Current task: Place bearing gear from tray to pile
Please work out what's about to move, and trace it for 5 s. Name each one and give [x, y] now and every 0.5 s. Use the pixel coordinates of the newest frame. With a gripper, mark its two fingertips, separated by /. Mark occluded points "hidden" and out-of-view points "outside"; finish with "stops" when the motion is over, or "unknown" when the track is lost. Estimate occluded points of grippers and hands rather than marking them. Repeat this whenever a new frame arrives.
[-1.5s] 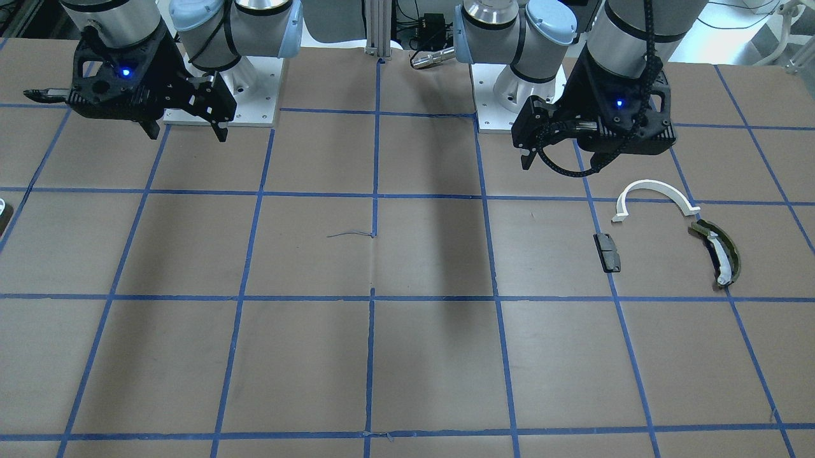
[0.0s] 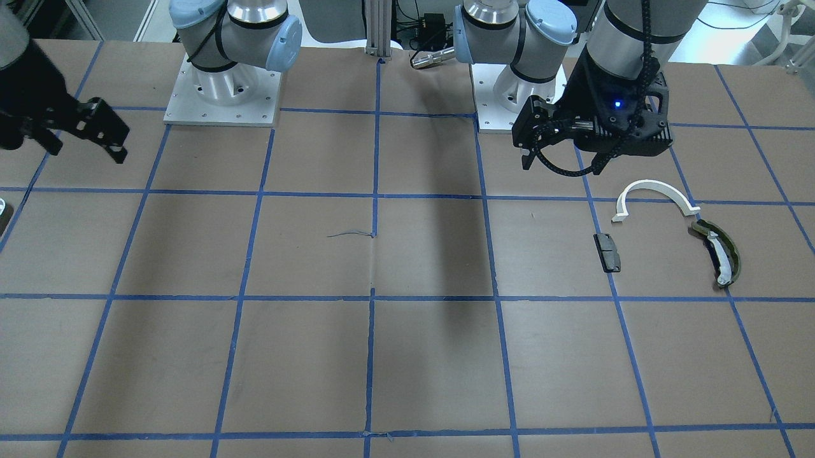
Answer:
robot's right gripper: [119, 159]/[59, 151] outside outside outside outside outside outside outside outside [79, 290]/[64, 292] [280, 277]/[267, 278]

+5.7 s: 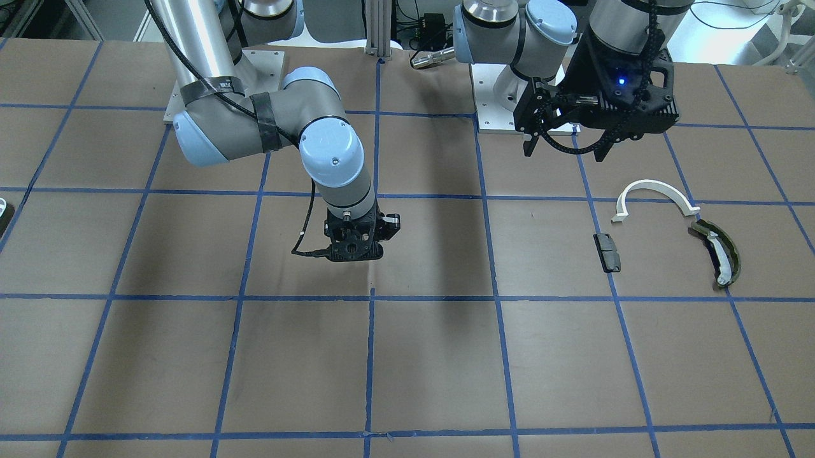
robot's left gripper: [593, 158]/[529, 153] [593, 157]/[529, 153] [595, 157]/[530, 153] [589, 161]/[525, 156] [526, 176]/[467, 168] [454, 232]/[401, 222] [425, 239]/[376, 235] [405, 249]/[359, 250] [398, 251]/[354, 254] [404, 259]/[368, 261] [405, 261]/[376, 263]
robot's right gripper: [376, 243]/[364, 244] [382, 249]/[371, 250] [392, 255]/[352, 258] [291, 269]/[239, 267] [105, 256]/[49, 253] outside outside outside outside outside outside

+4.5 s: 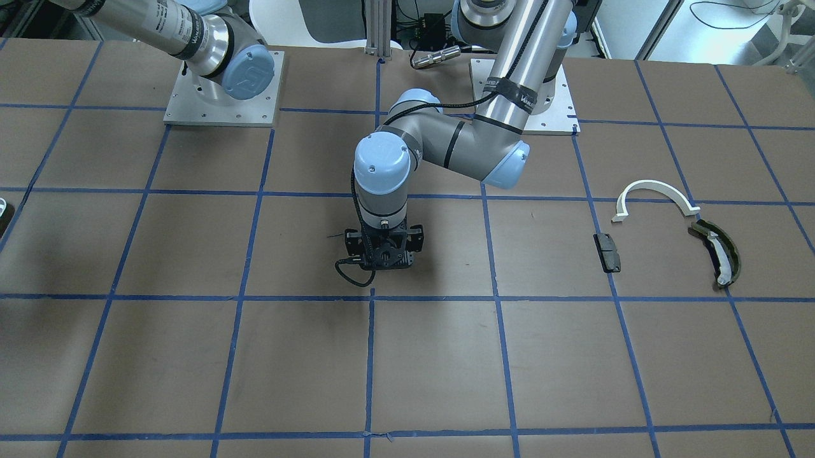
robot's left gripper: [403, 258]/[367, 260] [405, 261]/[376, 263] [392, 261]/[378, 261] [399, 262]/[388, 262] [500, 279]/[489, 280] [610, 285]/[598, 284] [666, 270]/[655, 270] [672, 261]/[660, 261] [689, 266]/[649, 264] [634, 278]/[591, 281] [506, 281]/[464, 287]
robot's right gripper: outside outside outside outside [162, 296]/[148, 297] [336, 269]/[323, 268] [383, 251]/[372, 250] [385, 251]/[374, 250] [394, 249]/[372, 247] [361, 254]/[318, 250] [238, 199]/[179, 194]

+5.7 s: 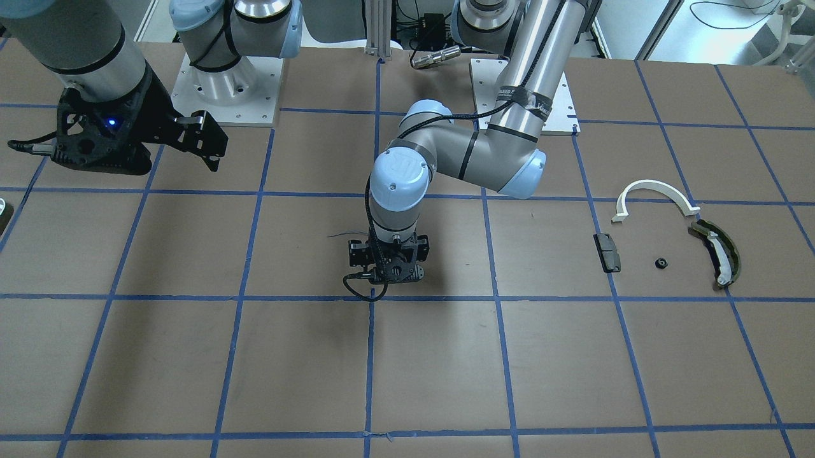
robot's left gripper: [406, 266]/[365, 269] [402, 264]/[367, 267] [390, 265]/[376, 266] [410, 271]/[396, 272] [542, 280]/[527, 280] [657, 268]/[643, 266] [666, 262]/[653, 261] [661, 264]/[648, 262] [683, 266]/[645, 262] [631, 229]/[579, 227] [546, 148]/[485, 143]

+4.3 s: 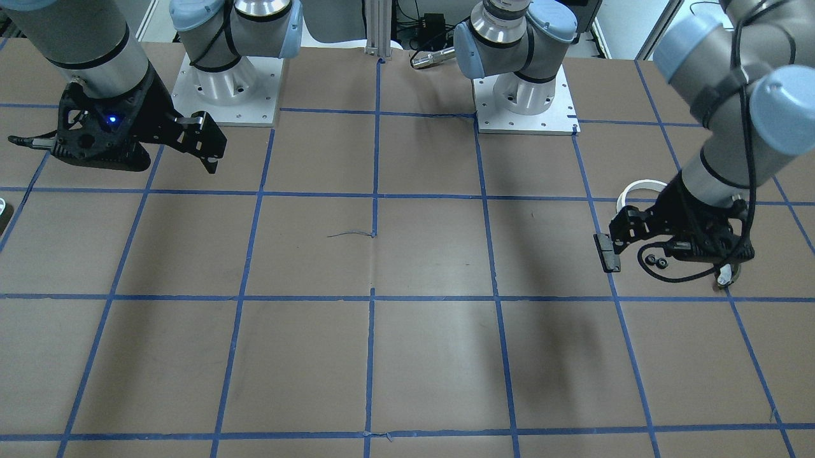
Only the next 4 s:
robot's left gripper: [660, 251]/[614, 249] [567, 163]/[506, 157] [551, 165]/[492, 164] [587, 177]/[532, 181] [589, 178]/[533, 182] [591, 181]/[535, 186] stops

